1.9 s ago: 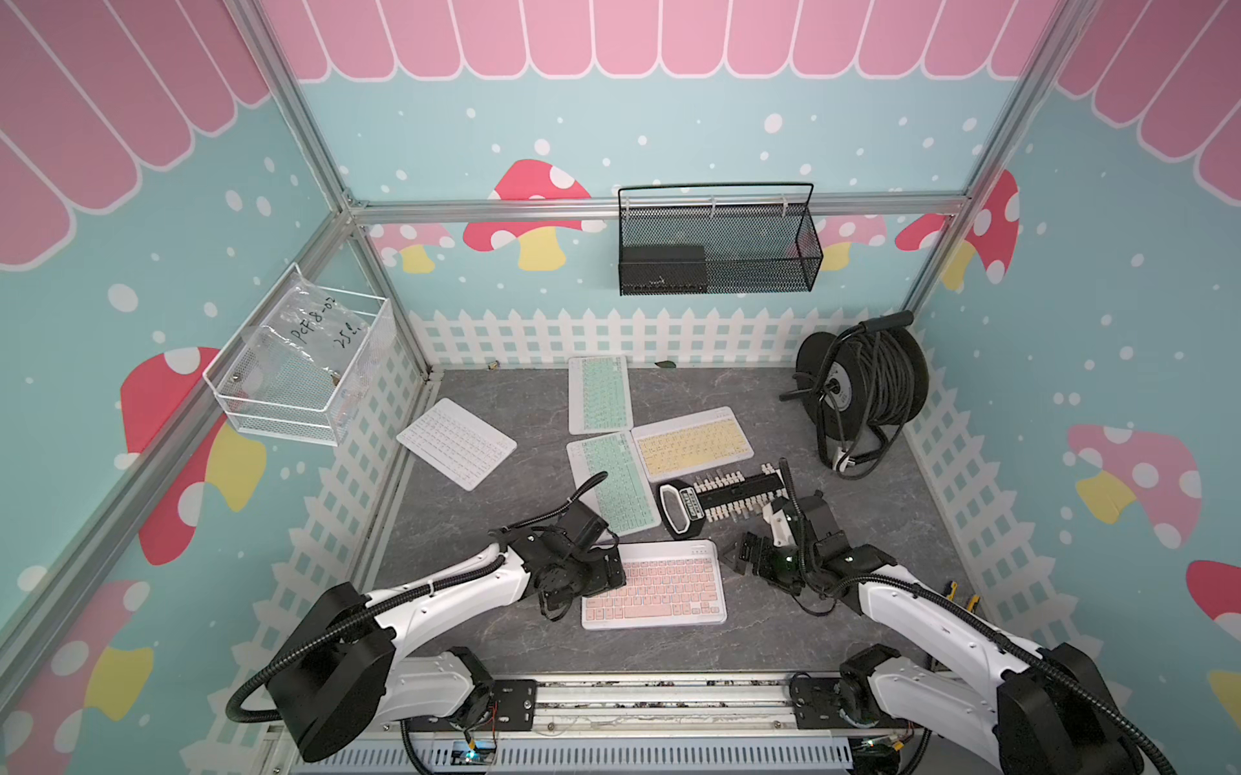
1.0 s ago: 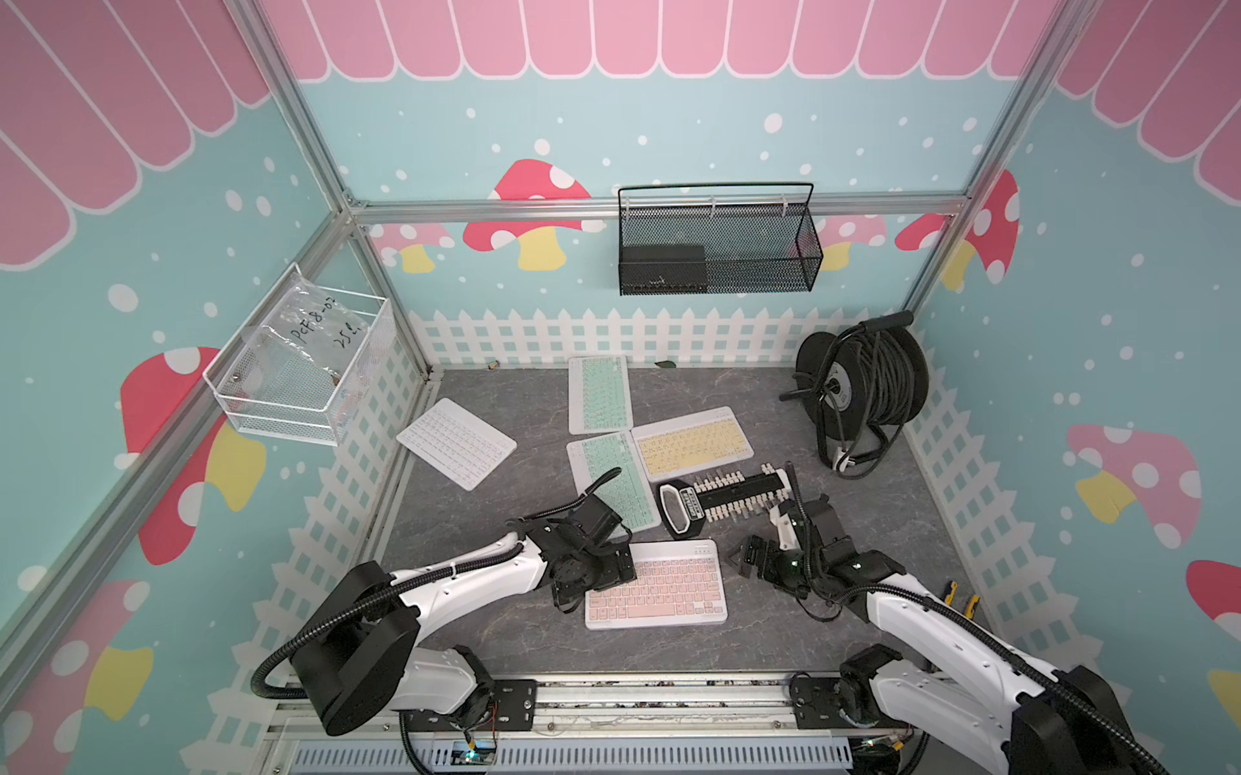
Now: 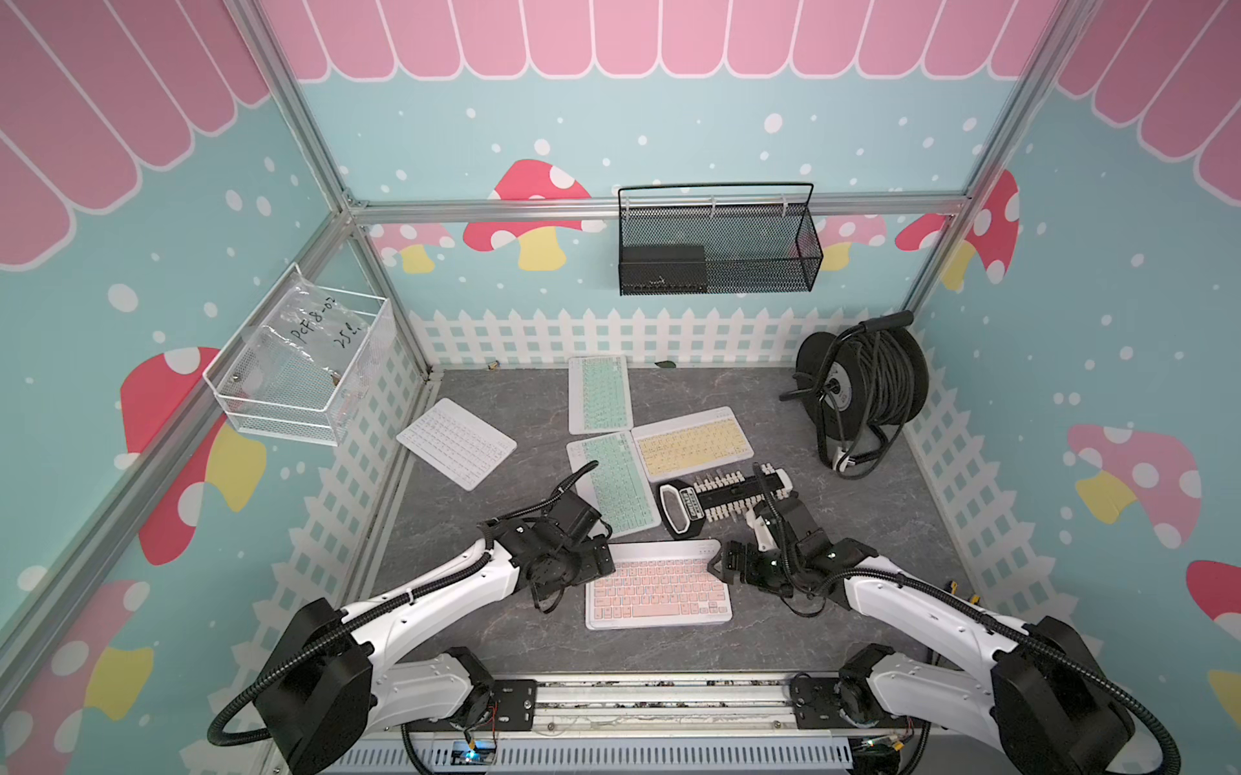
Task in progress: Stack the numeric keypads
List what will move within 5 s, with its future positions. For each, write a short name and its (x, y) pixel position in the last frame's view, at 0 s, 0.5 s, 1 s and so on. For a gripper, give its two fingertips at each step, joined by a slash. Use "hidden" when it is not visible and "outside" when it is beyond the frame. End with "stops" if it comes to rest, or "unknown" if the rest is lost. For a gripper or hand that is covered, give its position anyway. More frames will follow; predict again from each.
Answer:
robot's left gripper: (561, 581)/(608, 563) (557, 584)/(605, 567) (556, 585)/(603, 568) (553, 589)/(601, 571) (551, 592)/(599, 573) (550, 593)/(598, 574) (546, 590)/(593, 570) (513, 542)/(557, 514) (484, 499)/(524, 467) (458, 488)/(493, 453) (457, 487)/(491, 451)
robot's right gripper: (709, 567)/(750, 578) (695, 576)/(736, 586) (688, 580)/(729, 588) (683, 579)/(725, 586) (680, 581)/(723, 587) (678, 583)/(721, 589) (679, 574)/(723, 580) (683, 511)/(731, 516) (647, 437)/(693, 441) (610, 409)/(653, 413) (619, 376)/(660, 381)

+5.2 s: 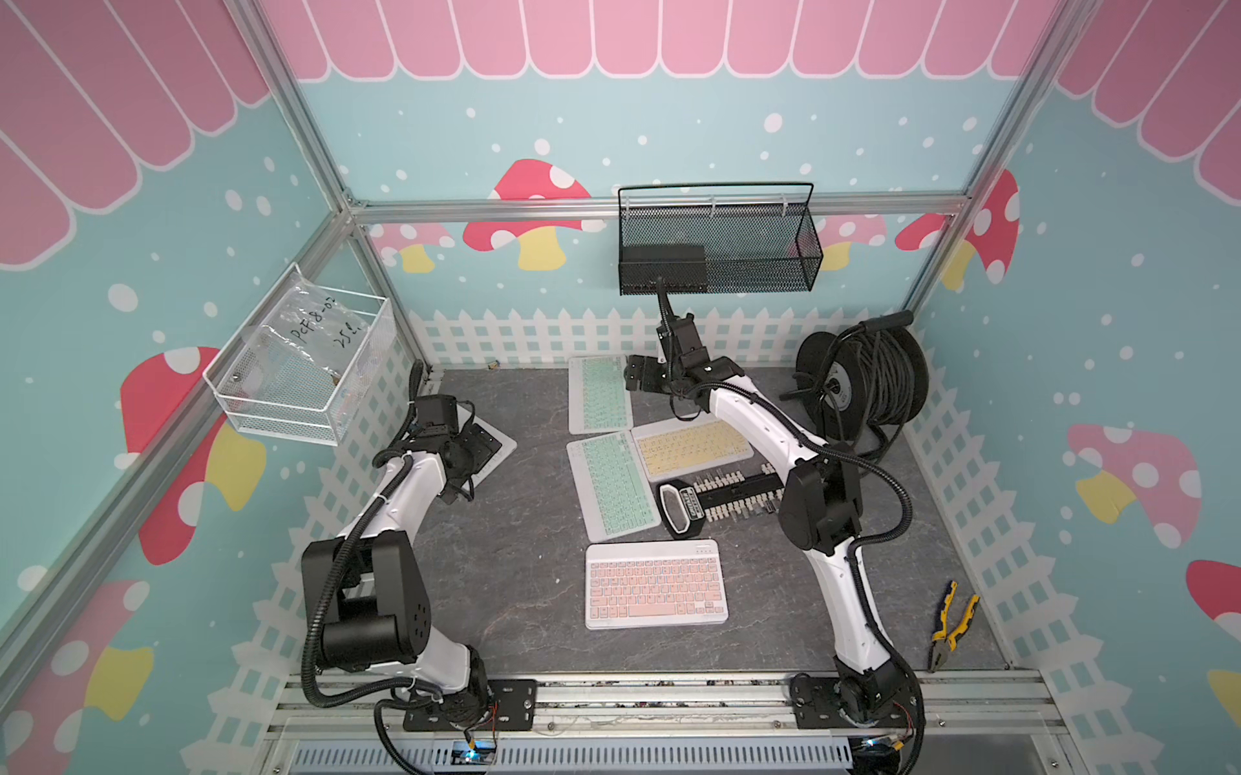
white keyboard: (458, 444) (458, 444) (458, 444) (458, 444) (458, 444) (459, 443) (461, 442) (463, 437) (470, 431) (476, 433) (482, 436)
robot's left gripper: (456, 482)/(489, 446) (452, 480)/(483, 444) (450, 463)/(482, 430) (434, 465)/(465, 431) (410, 472)/(438, 436) (403, 458)/(428, 424) (415, 447)/(434, 414) (419, 434)/(429, 405) (425, 426)/(430, 404) (429, 429)/(432, 413) (434, 437)/(435, 430)
robot's right gripper: (626, 372)/(667, 377) (637, 372)/(677, 378) (644, 371)/(683, 377) (651, 381)/(691, 388) (657, 393)/(697, 400) (634, 389)/(669, 392) (634, 392)/(670, 395) (635, 394)/(671, 396) (638, 398)/(675, 401) (642, 407)/(679, 411) (642, 407)/(678, 411)

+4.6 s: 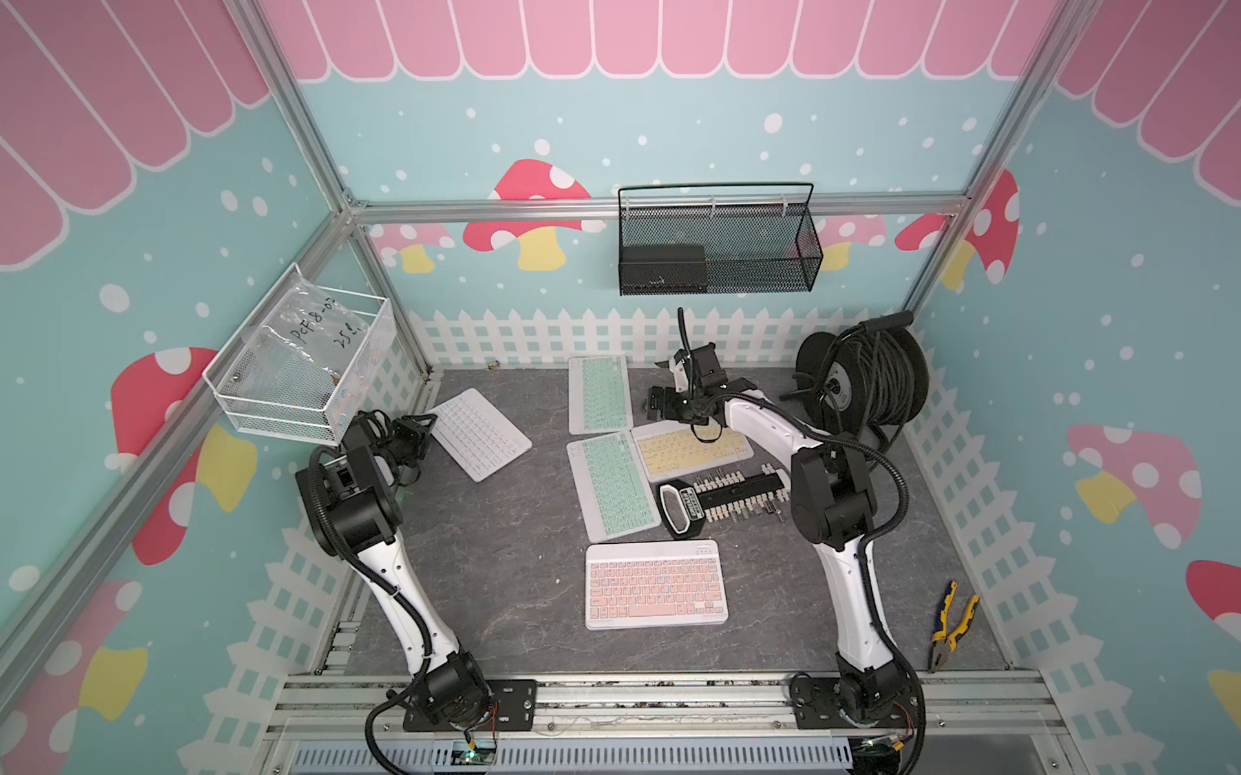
white keyboard: (477, 434) (483, 437) (489, 440) (495, 446) (501, 455) (503, 462) (506, 465) (508, 473) stops
robot's left gripper: (430, 430)/(433, 416) (435, 439)/(436, 434) (438, 436)/(438, 435) (453, 446)/(453, 446) (455, 449)/(455, 449) (458, 458)/(458, 458) (460, 459)/(460, 459) (462, 470)/(462, 470) (463, 477)/(463, 476) (464, 494)/(468, 471) (444, 489)/(463, 454)
robot's right gripper: (642, 407)/(679, 411) (642, 406)/(678, 410) (643, 408)/(678, 413) (631, 406)/(664, 417) (606, 451)/(635, 471) (564, 447)/(579, 475) (551, 465)/(561, 497) (544, 466)/(550, 491) (541, 480)/(543, 491) (540, 478)/(541, 481) (534, 475)/(535, 477)

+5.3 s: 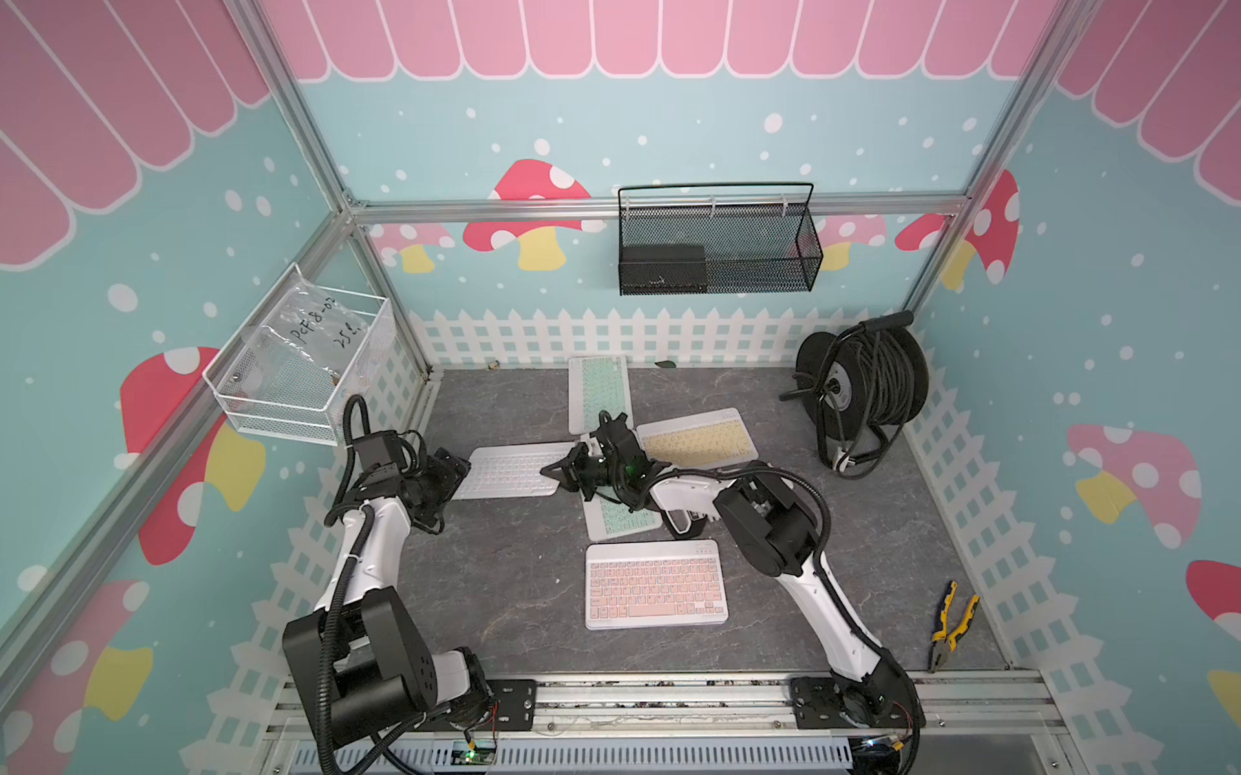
white keyboard: (514, 471) (548, 443) (629, 472) (662, 526) (674, 558) (669, 570) (661, 577) stops
robot's left gripper: (445, 498)/(468, 464) (460, 472)/(482, 436) (518, 473)/(540, 449) (572, 516)/(596, 497) (569, 539)/(595, 518) (563, 556)/(590, 532) (562, 560)/(589, 535) (566, 572)/(596, 547) stops
robot's right gripper: (543, 470)/(544, 472) (570, 437)/(571, 438) (681, 466)/(684, 467) (705, 517)/(706, 518) (717, 553)/(717, 554) (712, 554)/(712, 555) (701, 576)/(702, 578) stops

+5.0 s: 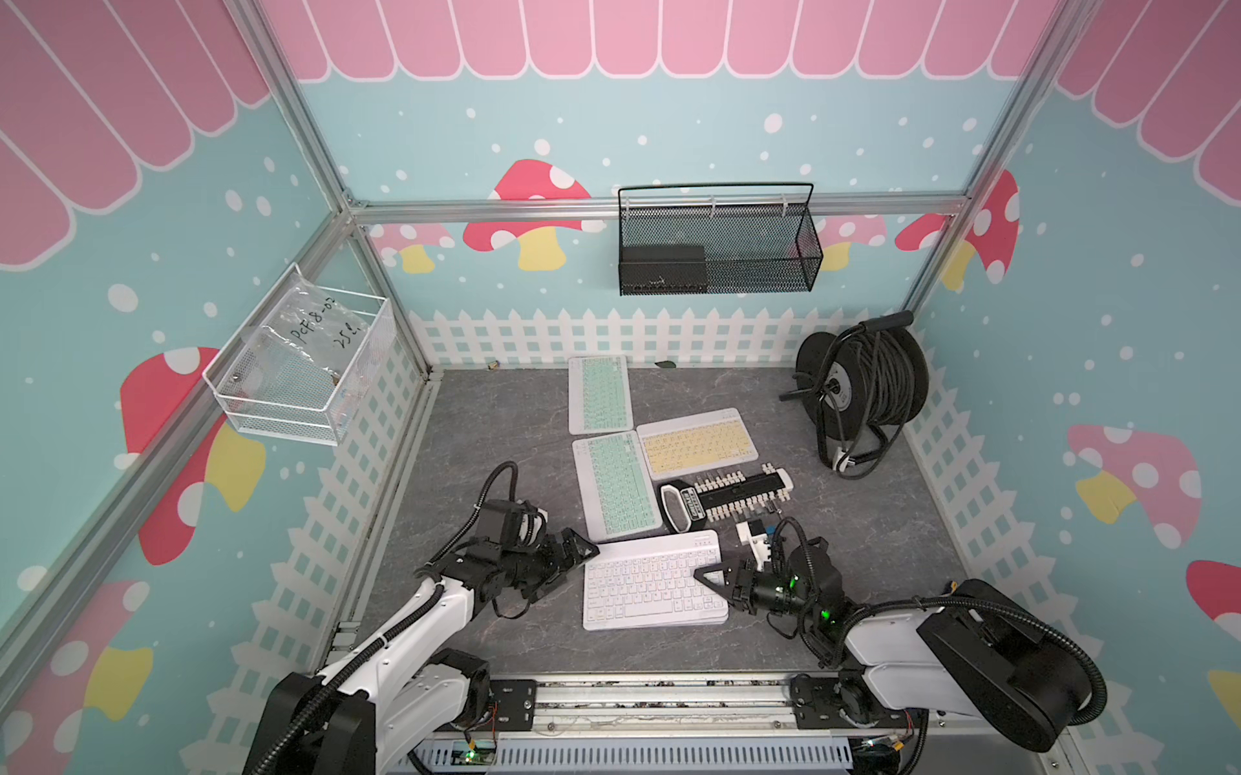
robot's left gripper: (567, 578)/(597, 552) (567, 579)/(598, 553) (576, 580)/(609, 558) (584, 583)/(622, 565) (589, 575)/(627, 557) (590, 573)/(628, 555) (590, 571)/(628, 553) (580, 569)/(618, 551) (575, 579)/(615, 560) stops
robot's right gripper: (695, 573)/(698, 577) (690, 563)/(697, 568) (697, 573)/(703, 577) (700, 577)/(706, 581) (704, 577)/(715, 583) (701, 568)/(717, 574) (703, 571)/(724, 576) (706, 569)/(731, 576) (700, 572)/(729, 579) stops

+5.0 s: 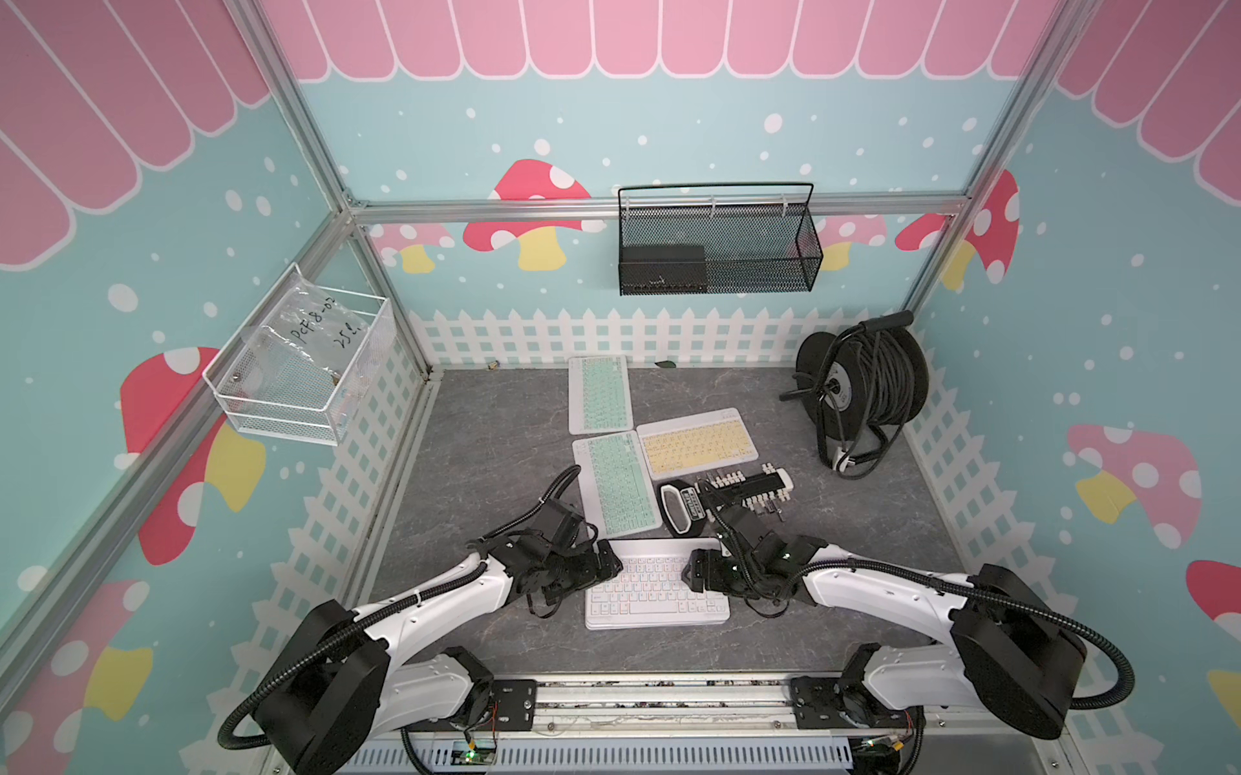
robot's left gripper: (579, 586)/(621, 567) (580, 588)/(622, 569) (579, 587)/(621, 568) (582, 593)/(624, 576) (584, 598)/(629, 582) (585, 599)/(630, 584) (586, 597)/(632, 581) (582, 595)/(628, 579) (549, 552)/(593, 529) (550, 497)/(589, 473) (541, 491)/(575, 463)
robot's right gripper: (683, 576)/(721, 582) (678, 578)/(721, 583) (671, 580)/(716, 583) (677, 577)/(724, 580) (671, 577)/(719, 581) (673, 578)/(720, 581) (675, 579)/(722, 583) (676, 578)/(723, 580) (684, 522)/(731, 529) (633, 468)/(678, 468) (614, 478)/(656, 476)

